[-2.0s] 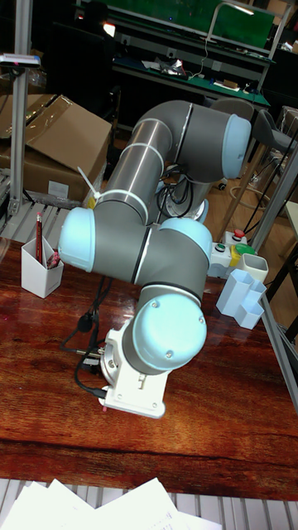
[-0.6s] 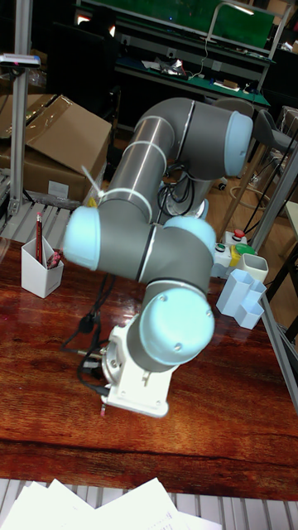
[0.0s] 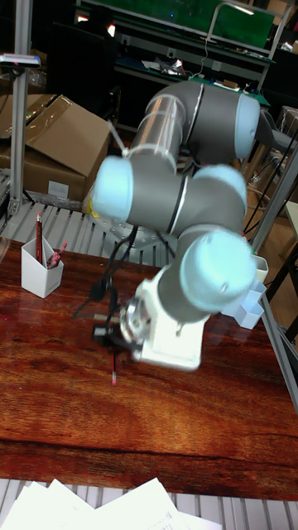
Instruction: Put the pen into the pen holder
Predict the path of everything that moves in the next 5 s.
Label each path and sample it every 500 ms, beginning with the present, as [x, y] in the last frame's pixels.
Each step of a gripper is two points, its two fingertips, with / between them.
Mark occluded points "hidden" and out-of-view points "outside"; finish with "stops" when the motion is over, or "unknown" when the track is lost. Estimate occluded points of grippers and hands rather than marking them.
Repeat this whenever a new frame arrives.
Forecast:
red pencil with pink eraser: [113, 350] [112, 344] [118, 348] [113, 337] [95, 305] [96, 307] [103, 319] [107, 293] [104, 270] [98, 245] [91, 224]
black two-finger gripper: [110, 349]/[116, 350] [110, 346]/[116, 346] [116, 352]/[122, 351] [112, 342]/[118, 340] [94, 309]/[100, 308] [95, 311]/[102, 309] [103, 324]/[109, 322] [107, 297]/[113, 296] [103, 275]/[110, 273] [97, 249]/[104, 247] [90, 227]/[97, 226]

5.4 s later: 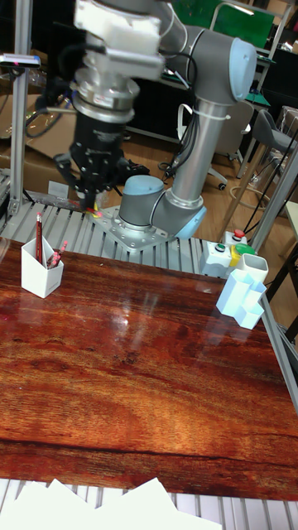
red pencil with pink eraser: [86, 208] [76, 208] [64, 209] [59, 214] [58, 221] [56, 228] [55, 235] [55, 242] [55, 248] [54, 255] [52, 259]
white pen holder with pencils: [42, 269] [42, 269] [42, 269] [42, 269] [42, 269] [42, 269] [42, 269] [42, 270] [43, 270] [45, 270] [49, 271]
black two-finger gripper: [83, 210]/[90, 209] [74, 210]/[81, 209] [62, 210]/[69, 208] [57, 214]/[64, 213] [55, 220]/[62, 219] [55, 227]/[62, 227] [54, 234]/[62, 234] [54, 240]/[61, 240] [54, 246]/[61, 247] [52, 252]/[59, 253] [49, 257]/[57, 257]

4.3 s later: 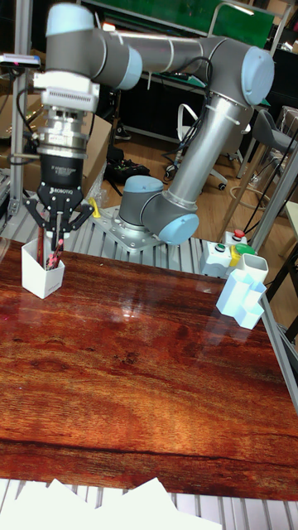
red pencil with pink eraser: [55, 252] [52, 258] [52, 259] [52, 257] [53, 253] [53, 252] [53, 254] [53, 256] [53, 259] [54, 264] [56, 277]
white pen holder with pencils: [43, 270] [48, 270] stops
black two-finger gripper: [54, 250]/[61, 251] [50, 255]/[57, 256] [50, 257]/[57, 257] [50, 254]/[57, 254] [49, 250]/[56, 250] [48, 249]/[55, 249] [47, 251]/[54, 251] [47, 254]/[54, 254] [48, 257]/[55, 257] [48, 259]/[56, 259] [46, 256]/[59, 257]

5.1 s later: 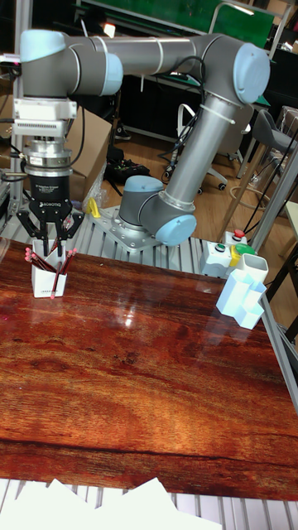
black two-finger gripper: [46, 256]/[60, 256] [44, 245]/[56, 246] [43, 235]/[52, 236] [42, 231]/[49, 232] [41, 227]/[46, 228] [40, 224]/[43, 224] [50, 224]/[54, 225] [61, 225]/[65, 226] [69, 232]/[73, 232] [75, 242]/[80, 242] [82, 251]/[86, 252]

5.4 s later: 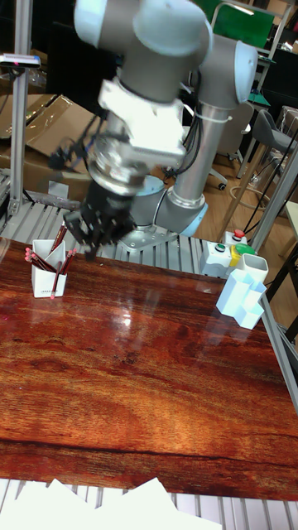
red pencil with pink eraser: [56, 280] [56, 280] [56, 280] [56, 280] [56, 280] [56, 280] [56, 280] [56, 280] [56, 280] [55, 280] [50, 281]
black two-finger gripper: [88, 259]/[92, 260] [88, 275]/[92, 276] [88, 291]/[93, 292] [89, 307]/[93, 308] [78, 312]/[82, 313] [66, 317]/[70, 317] [55, 321]/[59, 322] [55, 317]/[59, 317] [55, 312]/[59, 312] [53, 305]/[58, 306] [51, 294]/[55, 294]

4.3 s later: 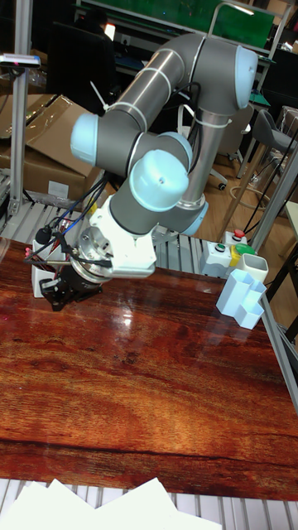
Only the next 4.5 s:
red pencil with pink eraser: [56, 280] [52, 280] [48, 281] [50, 290] [54, 300] [56, 307] stops
black two-finger gripper: [54, 310]/[59, 310] [52, 298]/[56, 299] [49, 287]/[53, 287] [53, 282]/[57, 283] [58, 276]/[61, 277] [60, 274]/[64, 275] [58, 282]/[63, 282] [56, 289]/[67, 289] [53, 298]/[74, 297] [50, 307]/[82, 306]

